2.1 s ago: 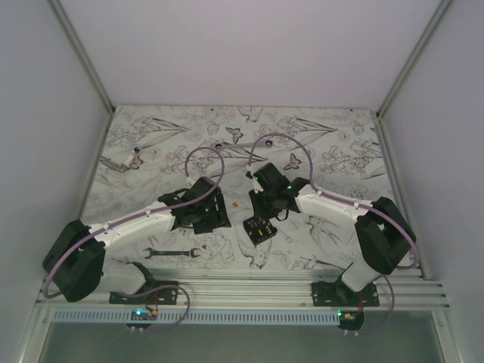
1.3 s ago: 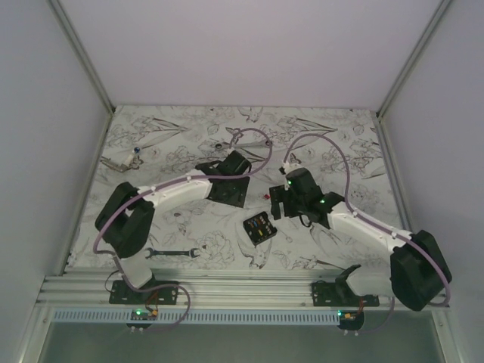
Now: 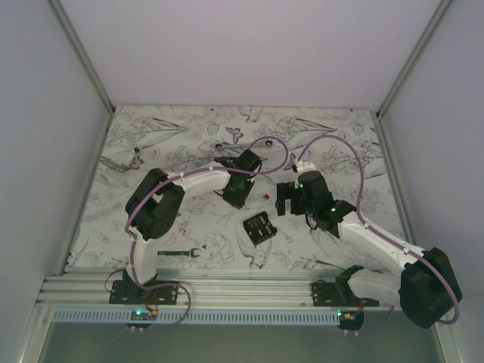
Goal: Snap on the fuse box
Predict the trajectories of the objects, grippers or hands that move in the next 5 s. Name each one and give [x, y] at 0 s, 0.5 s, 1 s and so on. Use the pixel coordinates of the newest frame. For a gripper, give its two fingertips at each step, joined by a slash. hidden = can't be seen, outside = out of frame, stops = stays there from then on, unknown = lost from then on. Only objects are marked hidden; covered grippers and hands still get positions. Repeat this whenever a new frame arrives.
small orange fuse: [235, 204] [236, 206] [237, 206] [232, 209] [227, 207] [222, 204] [225, 204] [225, 203] hidden hidden hidden
robot's left gripper: [235, 206]/[240, 208] [234, 206]/[242, 209] [235, 207]/[241, 208] [231, 211]/[235, 211] [224, 206]/[228, 203] [219, 203]/[222, 199] [220, 204]/[223, 200] [222, 203]/[224, 198] [221, 206]/[225, 199] [204, 214]/[219, 200] [181, 216]/[206, 205]
robot's right gripper: [277, 204]/[301, 199] [277, 204]/[301, 199] [276, 204]/[300, 199] [272, 205]/[294, 199] [248, 209]/[266, 200] [229, 205]/[242, 198] [223, 205]/[231, 200] [223, 202]/[227, 201] [225, 203]/[225, 203] [243, 210]/[243, 210] [257, 225]/[257, 225]

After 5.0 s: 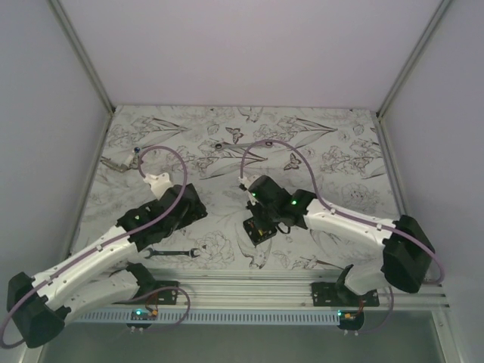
robot's left gripper: [179, 217]/[204, 206] [167, 225]/[193, 213] [166, 226]/[192, 214] [167, 226]/[192, 214] [167, 226]/[192, 215] [167, 226]/[192, 215] [167, 226]/[192, 215] [168, 226]/[193, 215] stops
robot's right gripper: [258, 225]/[258, 225] [257, 232]/[257, 232] stops

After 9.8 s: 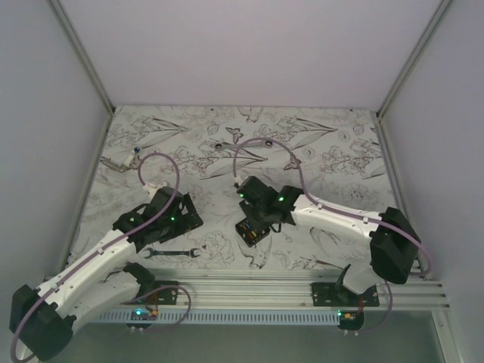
black fuse box: [253, 231] [251, 230] [243, 234] stops
small orange fuse: [249, 236] [248, 235] [238, 238] stops
robot's right gripper: [253, 227]/[259, 223] [271, 227]/[275, 225] [258, 237]/[261, 235] [261, 204]/[269, 201] [260, 193]/[269, 190] [262, 193]/[271, 190] [267, 199]/[276, 196] stops

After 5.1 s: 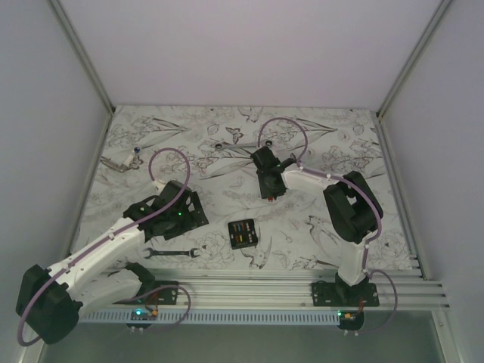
small red fuse: [270, 199] [269, 200] [270, 203] [263, 197] [252, 195] [246, 196] [242, 196] [240, 195] [236, 200] [240, 216] [242, 220]
robot's left gripper: [182, 232]/[207, 221] [183, 231]/[208, 221] [189, 230]/[214, 221] [208, 222]/[231, 217] [231, 207]/[244, 205] [239, 200]/[245, 200] [242, 198]/[246, 197] [243, 198]/[243, 198] [235, 201]/[235, 201] [239, 220]/[239, 220] [242, 223]/[242, 224]
robot's right gripper: [266, 197]/[273, 196] [266, 198]/[272, 197] [268, 202]/[273, 201] [262, 193]/[266, 193] [250, 191]/[254, 191] [245, 191]/[249, 192] [242, 192]/[246, 193] [240, 192]/[243, 192] [241, 192]/[249, 190] [246, 211]/[249, 202] [244, 219]/[244, 212]

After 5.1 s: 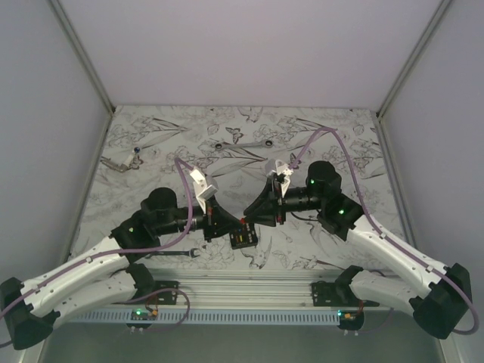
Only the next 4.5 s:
robot's left gripper: [243, 224]/[243, 224] [243, 224]/[243, 224] [236, 223]/[239, 227] [226, 241]/[230, 242] [228, 251]/[230, 251] [236, 245]/[238, 245] [230, 240]/[235, 240] [212, 235]/[226, 233] [201, 237]/[220, 233] [200, 237]/[221, 232]
robot's right gripper: [244, 219]/[244, 213] [243, 221]/[243, 218] [244, 213]/[244, 213] [252, 218]/[252, 218] [254, 226]/[254, 226] [255, 227]/[255, 227] [250, 229]/[250, 229] stops

